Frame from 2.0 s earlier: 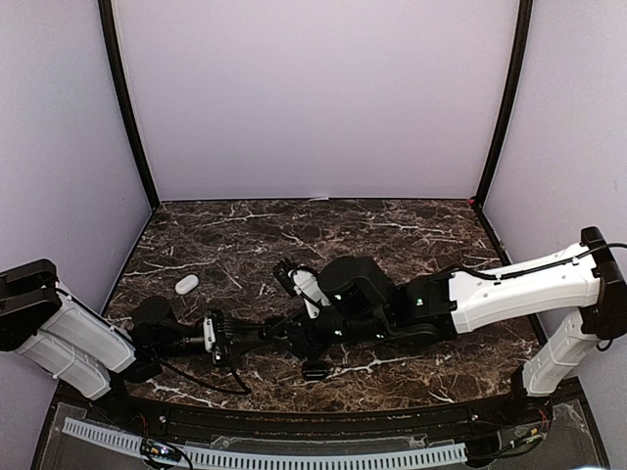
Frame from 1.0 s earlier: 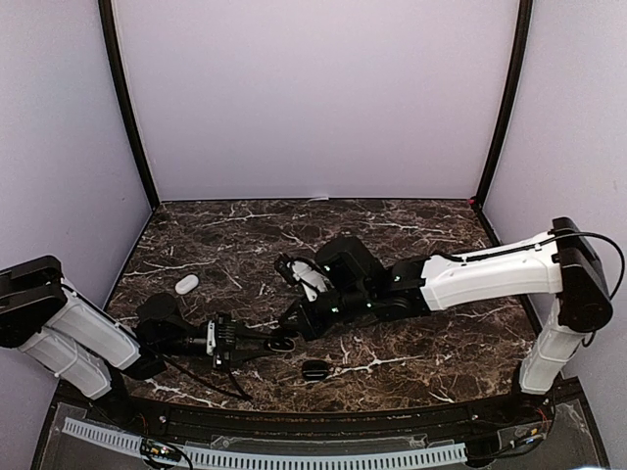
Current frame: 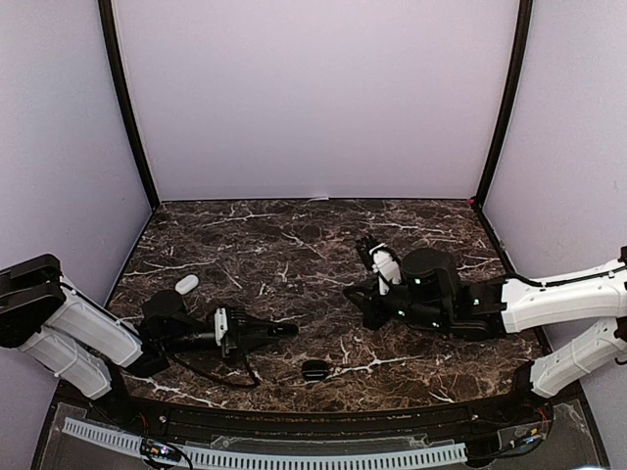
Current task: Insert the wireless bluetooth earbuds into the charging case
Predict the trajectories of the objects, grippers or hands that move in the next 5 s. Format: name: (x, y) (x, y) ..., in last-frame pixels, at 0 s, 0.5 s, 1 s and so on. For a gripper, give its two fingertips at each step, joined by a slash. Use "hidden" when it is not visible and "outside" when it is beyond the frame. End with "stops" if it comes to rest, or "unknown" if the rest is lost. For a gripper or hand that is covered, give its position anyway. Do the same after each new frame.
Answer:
black earbud charging case with gold rim: (284, 330) (283, 317) (283, 312) (267, 286) (237, 286) (212, 285) (215, 289) (218, 284) stops
robot's left gripper: (276, 326)/(277, 336) (275, 314)/(277, 324) (275, 309)/(278, 318) (259, 285)/(263, 289) (226, 277)/(232, 277) (206, 284)/(213, 283) (210, 290)/(216, 288) (215, 283)/(221, 281) (214, 281)/(224, 279) (193, 269)/(221, 263) (182, 276)/(204, 270)
robot's right gripper: (347, 290)/(347, 290) (373, 267)/(399, 259) (377, 278)/(414, 262) (375, 274)/(411, 258) (373, 273)/(409, 257) (372, 274)/(407, 258) (370, 274)/(405, 258) (369, 274)/(404, 258) (369, 275)/(403, 259) (368, 280)/(401, 263) (349, 323)/(374, 297)

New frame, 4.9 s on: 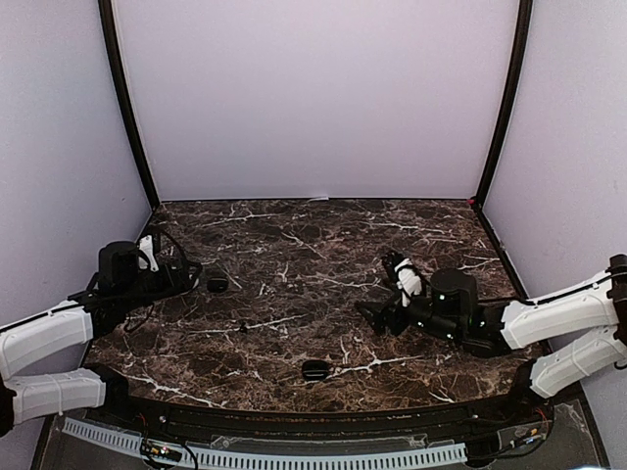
glossy black earbud charging case: (315, 369) (315, 369) (314, 369) (312, 362) (311, 360) (310, 359) (310, 358) (309, 358) (312, 359) (320, 353) (325, 341)
robot's left gripper: (178, 274)/(201, 267) (216, 280)/(233, 284) (227, 280)/(242, 290) (234, 284)/(247, 297) (231, 287)/(245, 301) (231, 284)/(244, 299) (234, 288)/(246, 303) (239, 295)/(249, 310) (247, 302)/(256, 318) (274, 325)/(280, 361) (294, 320)/(299, 358)
robot's right gripper: (356, 306)/(382, 283) (340, 382)/(360, 351) (326, 386)/(346, 354) (323, 369)/(346, 340) (335, 364)/(358, 337) (317, 379)/(336, 349) (311, 376)/(326, 348) (307, 373)/(315, 350) (309, 373)/(314, 354) (320, 360)/(327, 340) (325, 354)/(332, 336)

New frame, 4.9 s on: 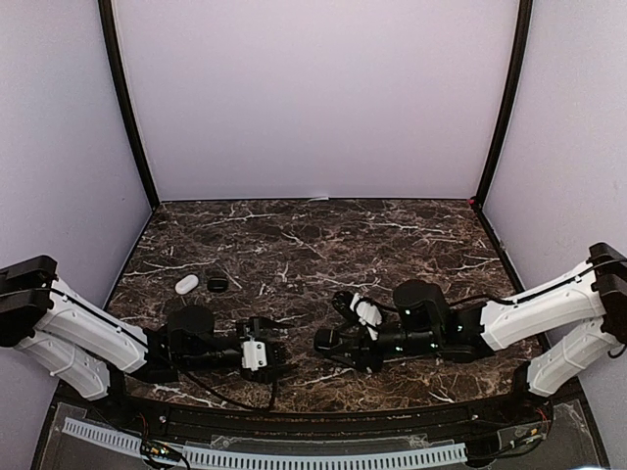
glossy black earbud charging case: (326, 341) (321, 341) (314, 341) (308, 340) (304, 326) (293, 327) (294, 332) (296, 338) stops
robot's left gripper: (292, 325)/(296, 364) (302, 319)/(305, 350) (310, 327)/(310, 349) (308, 331)/(309, 342) (303, 310)/(304, 320) (290, 324)/(291, 334) (296, 343)/(296, 352) (291, 340)/(292, 347) (292, 334)/(293, 342) stops
robot's right gripper: (326, 354)/(333, 335) (323, 351)/(328, 334) (317, 352)/(321, 337) (315, 352)/(321, 331) (335, 319)/(344, 289) (331, 304)/(345, 283) (327, 312)/(344, 313) (308, 333)/(321, 338) (298, 344)/(308, 351) (297, 346)/(302, 353) (295, 346)/(298, 352)

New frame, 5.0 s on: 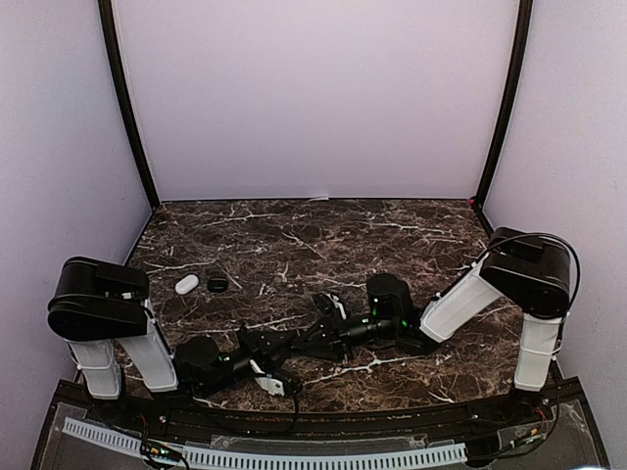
glossy black earbud charging case: (293, 342) (305, 332) (331, 300) (324, 292) (301, 317) (296, 323) (295, 322) (295, 322) (296, 322) (297, 325) (299, 328)
robot's left gripper: (293, 335)/(294, 343) (292, 333)/(297, 357) (272, 272)/(286, 308) (278, 288)/(279, 313) (284, 302)/(281, 321) (288, 313)/(285, 330) (295, 319)/(294, 328) (295, 320)/(294, 330) (295, 321)/(294, 329) stops
robot's right gripper: (295, 346)/(298, 352) (304, 342)/(307, 346) (328, 312)/(333, 310) (328, 307)/(331, 299) (305, 330)/(305, 320) (300, 336)/(300, 327) (297, 335)/(297, 326) (297, 335)/(297, 326) (298, 337)/(299, 323) (312, 326)/(314, 311) (326, 304)/(332, 289)

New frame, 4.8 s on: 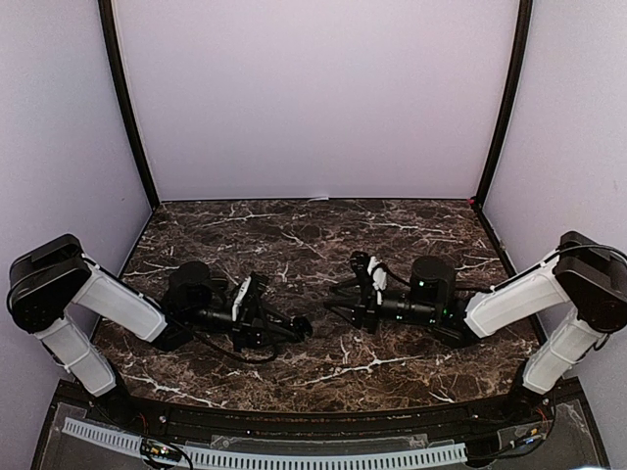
glossy black earbud charging case: (299, 328) (299, 327) (298, 328) (297, 328) (296, 326) (297, 323) (301, 319) (308, 315) (315, 309) (318, 299) (318, 298)
robot's left gripper: (295, 326)/(293, 335) (295, 325)/(293, 334) (294, 325)/(293, 334) (293, 325)/(292, 334) (294, 324)/(293, 333) (294, 320)/(293, 330) (294, 313)/(295, 333) (295, 310)/(297, 332) (293, 301)/(298, 326) (300, 294)/(311, 315) (313, 300)/(321, 311)
robot's right gripper: (325, 305)/(330, 290) (334, 301)/(342, 284) (326, 316)/(330, 295) (311, 329)/(312, 309) (303, 331)/(304, 321) (305, 322)/(306, 317) (308, 316)/(309, 313) (310, 311)/(311, 310) (319, 304)/(320, 302) (324, 293)/(325, 291) (324, 292)/(325, 291)

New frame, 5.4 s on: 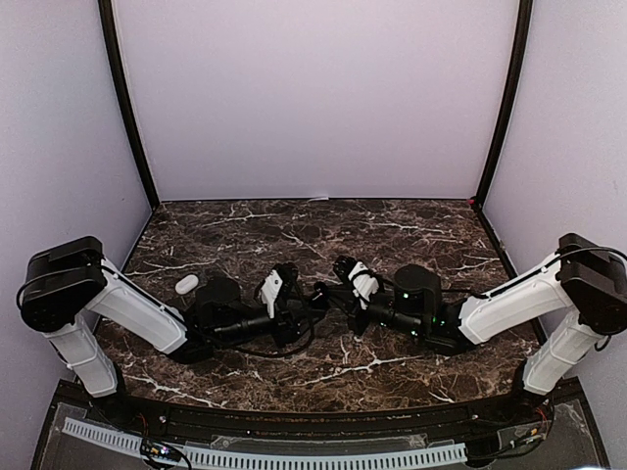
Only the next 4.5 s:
glossy black earbud charging case: (318, 298) (318, 297) (294, 282) (259, 272) (241, 273) (234, 269) (228, 266) (224, 263) (217, 259) (207, 256)
robot's left gripper: (313, 299)/(322, 312) (316, 304)/(320, 310) (292, 290)/(295, 295) (257, 282)/(259, 286) (242, 283)/(245, 287) (235, 278)/(239, 282) (228, 274)/(232, 277) (225, 272)/(229, 275) (216, 265)/(220, 268) (208, 263)/(213, 266)
robot's right gripper: (324, 293)/(326, 291) (323, 295)/(328, 288) (326, 305)/(337, 288) (326, 304)/(342, 281) (329, 295)/(359, 266) (333, 309)/(362, 280) (321, 337)/(346, 306) (315, 357)/(338, 325) (287, 363)/(301, 336) (258, 338)/(275, 320)

